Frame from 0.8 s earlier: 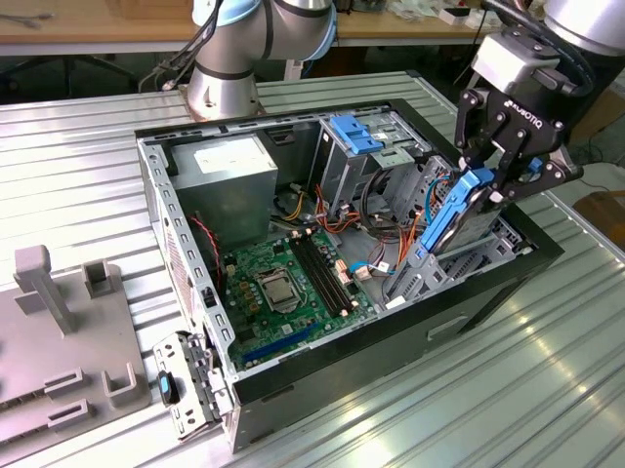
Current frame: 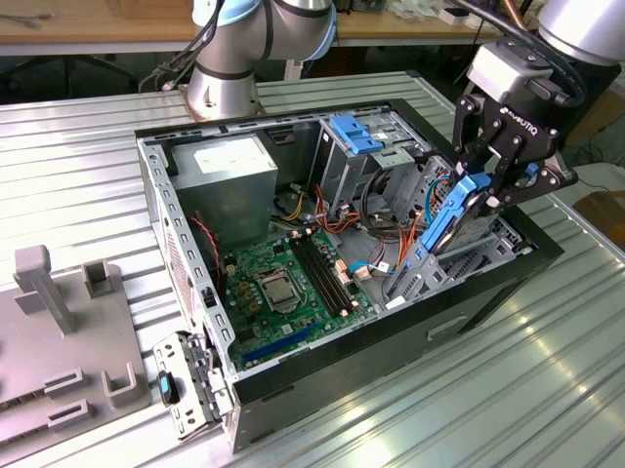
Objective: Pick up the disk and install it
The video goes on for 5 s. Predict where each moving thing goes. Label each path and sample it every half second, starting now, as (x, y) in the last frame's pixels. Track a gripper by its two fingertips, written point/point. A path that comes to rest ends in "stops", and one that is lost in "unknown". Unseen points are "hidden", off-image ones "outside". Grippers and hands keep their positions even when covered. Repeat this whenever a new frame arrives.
hard disk in blue caddy: (468, 215) (467, 218) (465, 220) (464, 223) (462, 226) (460, 228) (458, 231) (457, 232) (457, 233) (454, 237) (444, 251)
gripper: (457, 192)/(473, 209) (456, 194)/(471, 212) (454, 196)/(470, 214) (453, 199)/(468, 217) (451, 201)/(466, 219) (450, 203)/(465, 220) (449, 205)/(464, 222) (447, 208)/(462, 225) stops

